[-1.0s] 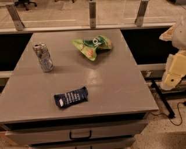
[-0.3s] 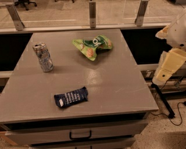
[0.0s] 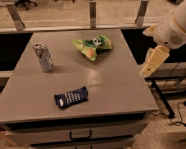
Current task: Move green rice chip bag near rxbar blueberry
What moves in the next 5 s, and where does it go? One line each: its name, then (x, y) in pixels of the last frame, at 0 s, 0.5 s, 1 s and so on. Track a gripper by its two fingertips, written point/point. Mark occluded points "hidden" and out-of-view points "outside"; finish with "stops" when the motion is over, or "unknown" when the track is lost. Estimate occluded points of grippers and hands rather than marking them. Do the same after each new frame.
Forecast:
green rice chip bag: (93, 47) (93, 47) (93, 47) (93, 47) (93, 47) (93, 46) (90, 42) (88, 38) (86, 37) (91, 39) (97, 45)
robot gripper with yellow fingers: (143, 33)/(142, 76) (128, 26)/(130, 68) (121, 23)/(126, 66) (115, 21)/(123, 64) (101, 16)/(111, 57) (85, 19)/(97, 52) (77, 28)/(84, 46) (71, 36)/(74, 41) (71, 36)/(73, 40) (77, 37)/(79, 41) (85, 39)/(87, 42)

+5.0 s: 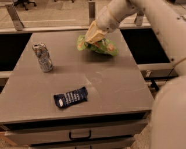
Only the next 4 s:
green rice chip bag: (97, 45) (99, 49) (99, 51) (93, 59) (88, 64) (85, 69) (81, 74) (81, 71) (82, 66)
robot gripper with yellow fingers: (85, 39)/(87, 42) (85, 44)/(87, 47) (84, 47)/(86, 50) (77, 57)/(79, 61) (73, 64)/(74, 68) (68, 70)/(70, 74) (64, 75)/(66, 79) (75, 64)/(73, 85) (94, 50)/(85, 92)

